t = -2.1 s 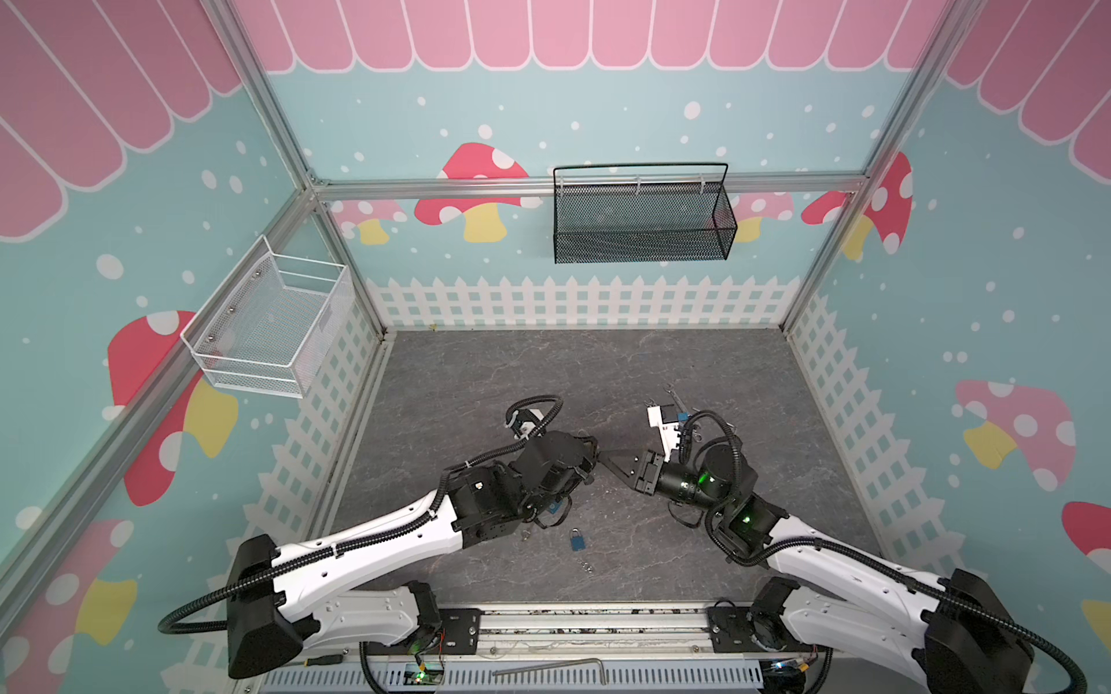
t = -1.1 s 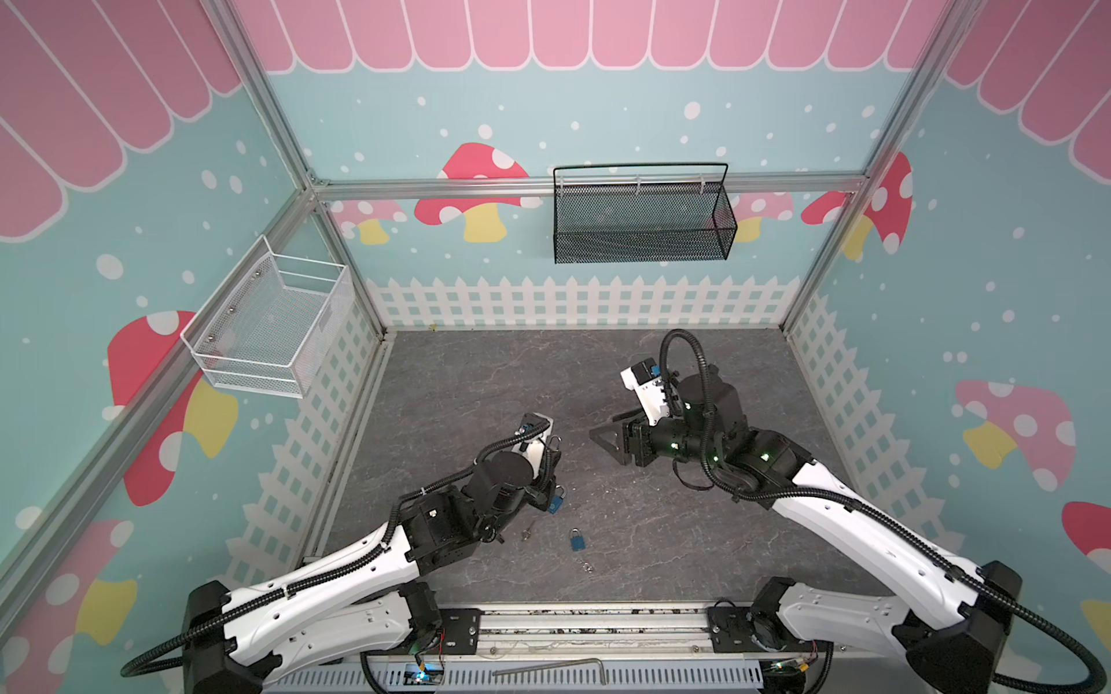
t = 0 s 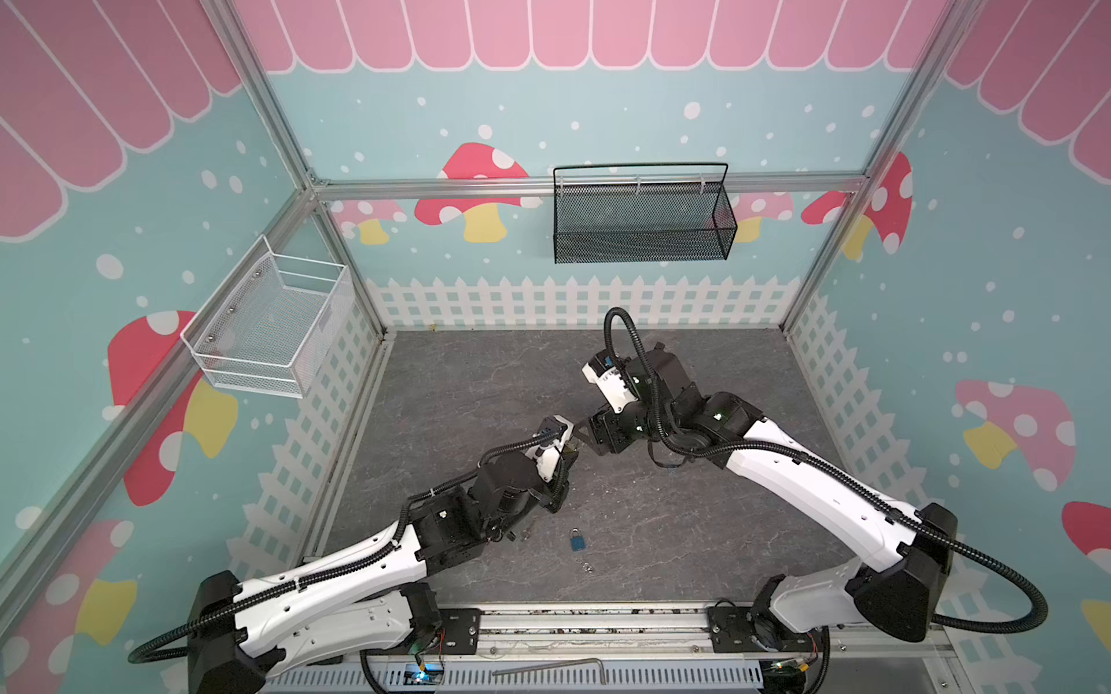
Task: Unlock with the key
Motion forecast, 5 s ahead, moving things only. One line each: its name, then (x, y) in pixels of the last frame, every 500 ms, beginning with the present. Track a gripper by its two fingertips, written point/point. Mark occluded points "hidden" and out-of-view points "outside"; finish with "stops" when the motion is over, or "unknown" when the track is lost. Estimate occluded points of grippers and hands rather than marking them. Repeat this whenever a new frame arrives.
small brass padlock: (573, 442) (575, 442) (573, 441) (564, 435) hidden hidden hidden hidden (540, 449) stops
robot's left gripper: (568, 448)/(575, 453) (569, 446)/(575, 451) (565, 443)/(572, 447) (556, 435)/(564, 439) (544, 446)/(551, 446) (542, 446)/(548, 444) (539, 443)/(545, 442) (534, 447)/(549, 444) (534, 434)/(553, 428) (532, 463)/(552, 456) (520, 486)/(538, 477)
robot's right gripper: (573, 431)/(599, 413) (574, 428)/(600, 408) (583, 433)/(611, 412) (603, 446)/(634, 423) (612, 490)/(643, 476) (606, 493)/(635, 482) (605, 490)/(634, 479) (605, 493)/(634, 481) (605, 496)/(632, 483) (593, 541)/(616, 521) (584, 579)/(602, 553)

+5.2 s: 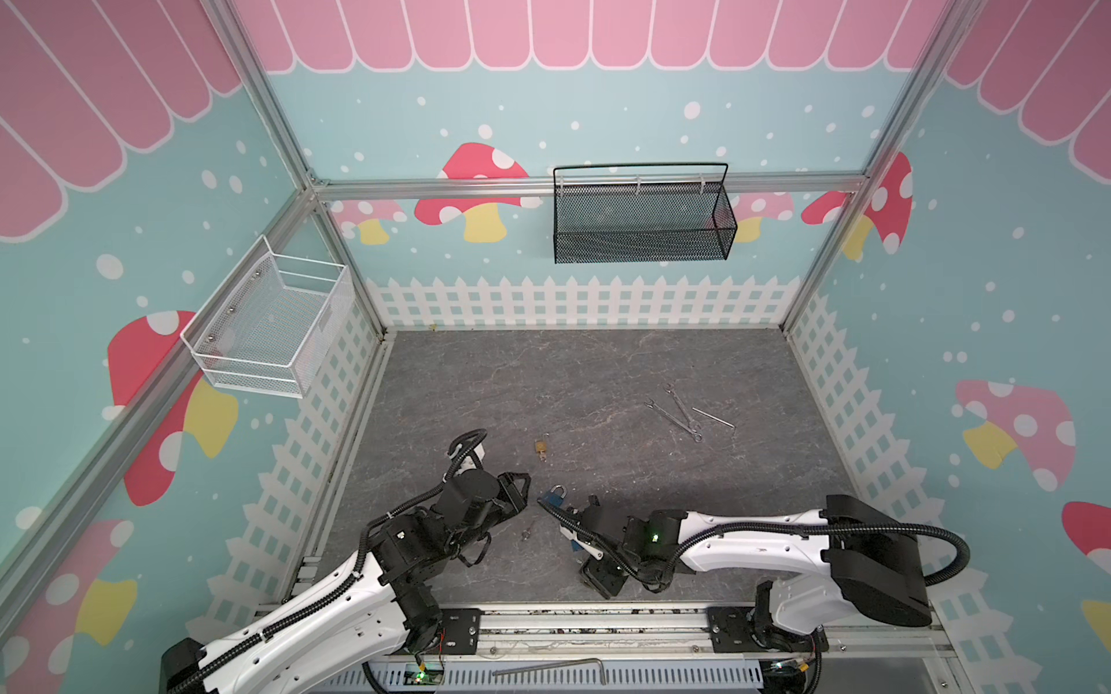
small silver key with ring: hidden hidden hidden hidden hidden hidden (588, 505) (596, 491) (603, 477) stops
robot's left gripper: (511, 487)/(528, 478) (503, 486)/(520, 476) (501, 486)/(518, 476) (502, 487)/(518, 476) (503, 487)/(519, 476) (511, 485)/(526, 473) (542, 474)/(556, 463) (585, 469)/(599, 463) (599, 466)/(608, 463) (601, 461)/(602, 460) (599, 459)/(599, 459)
robot's right gripper: (583, 582)/(600, 558) (586, 582)/(597, 563) (587, 576)/(595, 562) (586, 570)/(590, 562) (589, 566)/(591, 562) (590, 558)/(590, 556) (592, 523)/(593, 522) (607, 483)/(607, 482) (605, 477)/(606, 476) stops

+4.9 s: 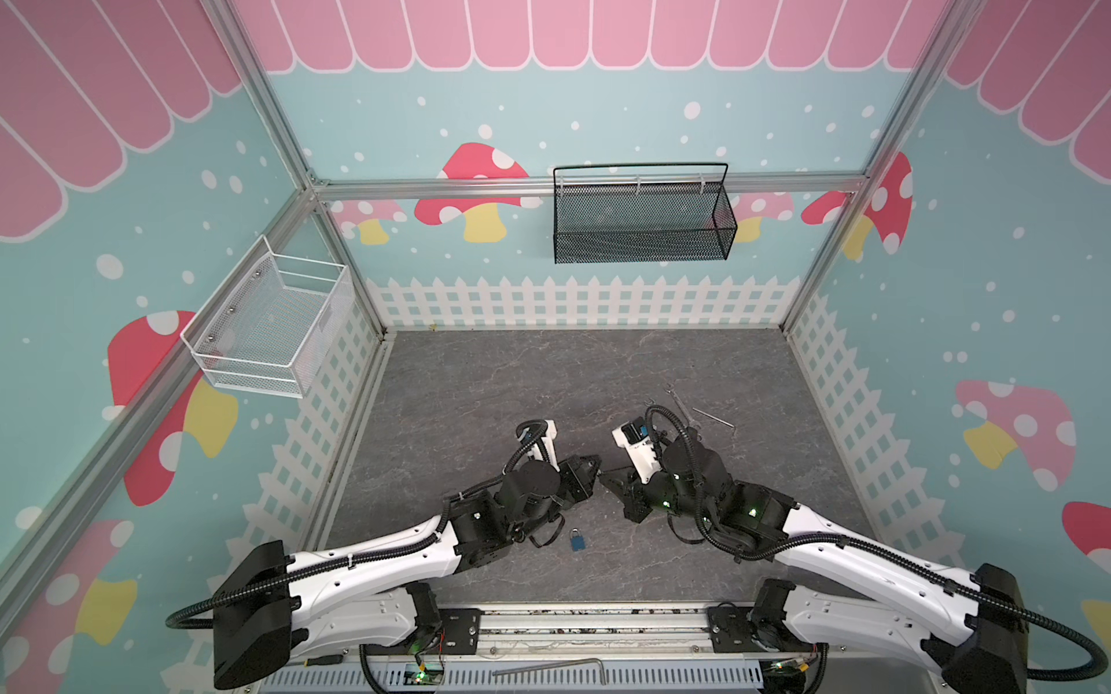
small silver key with ring: (597, 474) (599, 464) (616, 453) (619, 452) (620, 449) (621, 449) (624, 450) (628, 460) hidden hidden hidden
robot's left gripper: (600, 460)/(600, 459) (597, 444)/(597, 444) (617, 440)/(617, 440) (627, 434)/(627, 434) (628, 433)/(628, 433) (628, 432)/(628, 432) (613, 427)/(624, 430) (586, 472)/(609, 470) (569, 533)/(596, 530) (568, 544)/(591, 541) (576, 541)/(592, 538)
robot's right gripper: (600, 478)/(602, 477) (602, 470)/(612, 461) (615, 456)/(618, 452) (617, 456)/(617, 453) (619, 450)/(619, 449) (619, 450)/(619, 449) (623, 452)/(623, 451) (631, 476)/(632, 476) (635, 510)/(636, 510) (634, 515)/(636, 515) (630, 520)/(631, 520)

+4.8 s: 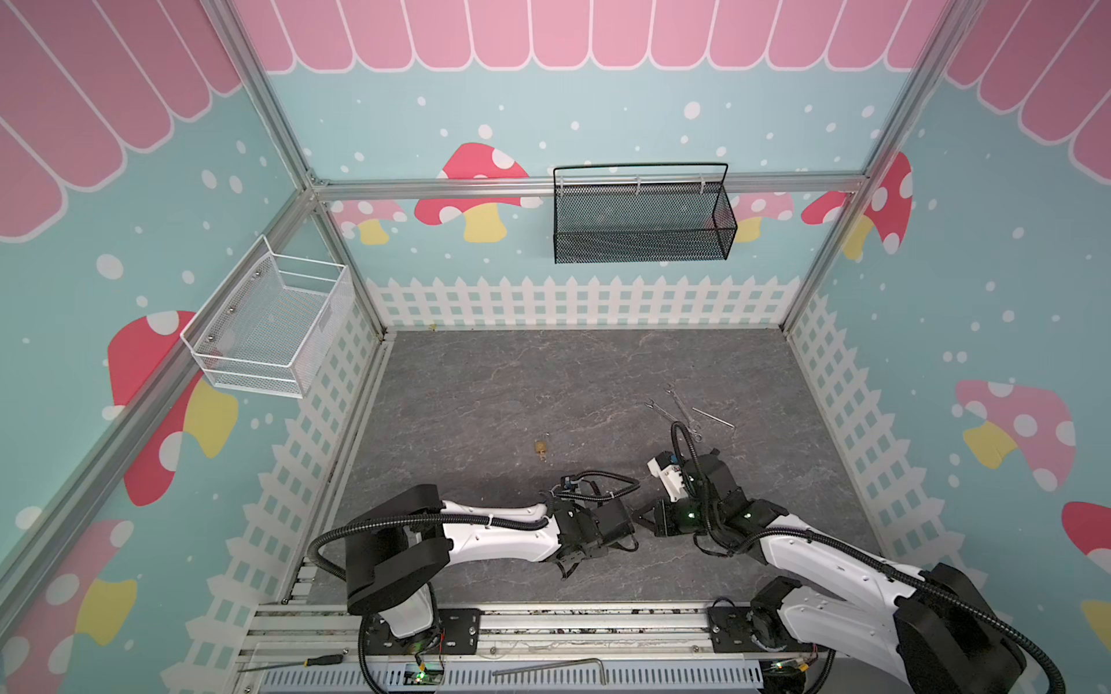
robot's left gripper: (575, 541)/(592, 539) (576, 541)/(591, 541) (578, 541)/(587, 541) (578, 540)/(586, 540) (574, 509)/(582, 507) (571, 479)/(577, 474) (574, 476)/(580, 471) (575, 478)/(580, 473) (578, 477)/(583, 471) stops
robot's right gripper: (633, 518)/(634, 518) (629, 521)/(630, 521) (628, 520)/(629, 520) (628, 517)/(629, 517) (631, 509)/(632, 509) (608, 514)/(609, 514) (593, 508)/(595, 508) (589, 498)/(590, 498) (589, 496)/(590, 496) (591, 492)/(593, 493) (597, 487)/(598, 487)

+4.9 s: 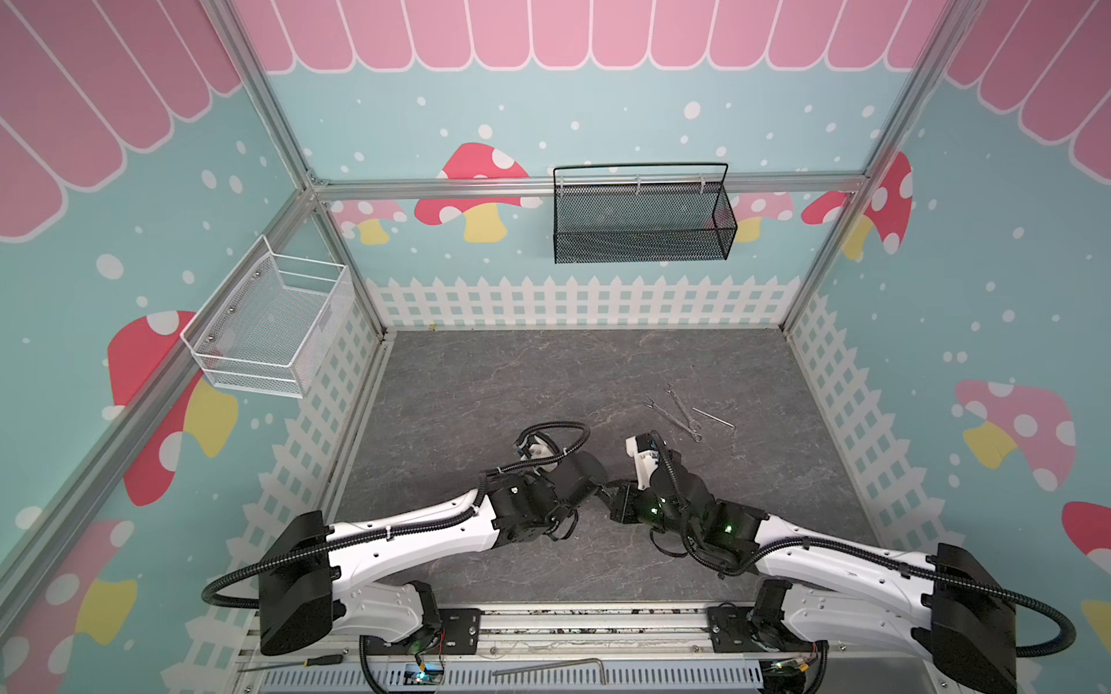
small blue padlock: hidden hidden hidden hidden hidden hidden hidden (587, 455) (566, 443) (577, 443) (598, 453)
robot's left gripper: (582, 474)/(587, 468) (582, 475)/(587, 469) (579, 472)/(583, 466) (581, 475)/(587, 470) (584, 478)/(590, 473) (584, 469)/(589, 464) (587, 464)/(592, 459) (587, 462)/(592, 457) (569, 452)/(574, 448) (570, 445)/(578, 445) (597, 460)/(604, 464)
robot's right gripper: (596, 488)/(597, 488) (594, 488)/(595, 488) (587, 485)/(589, 485) (588, 485)/(589, 485) (590, 488)/(591, 488) (588, 481)/(589, 481) (590, 477)/(590, 477) (593, 475)/(594, 475) (599, 469)/(608, 471) (617, 455)/(640, 453) (613, 459)/(644, 446)

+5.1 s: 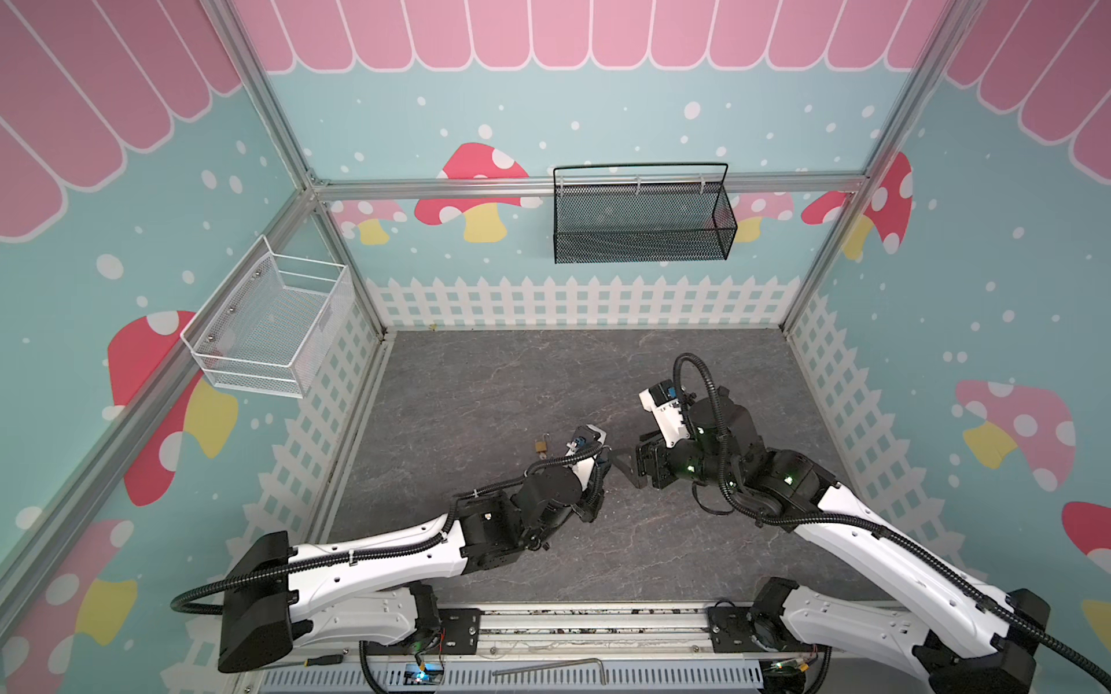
robot's left gripper: (601, 459)/(608, 463) (606, 455)/(614, 460) (607, 457)/(614, 462) (604, 459)/(611, 464) (597, 457)/(604, 462) (595, 450)/(602, 455) (588, 429)/(596, 429) (589, 432)/(595, 431) (588, 437)/(594, 436) (587, 442)/(593, 441) (578, 440)/(595, 436)
robot's right gripper: (610, 455)/(640, 440) (604, 446)/(637, 430) (608, 440)/(643, 423) (611, 441)/(647, 423) (615, 445)/(649, 427) (629, 441)/(664, 425) (645, 455)/(680, 449) (642, 478)/(672, 468) stops

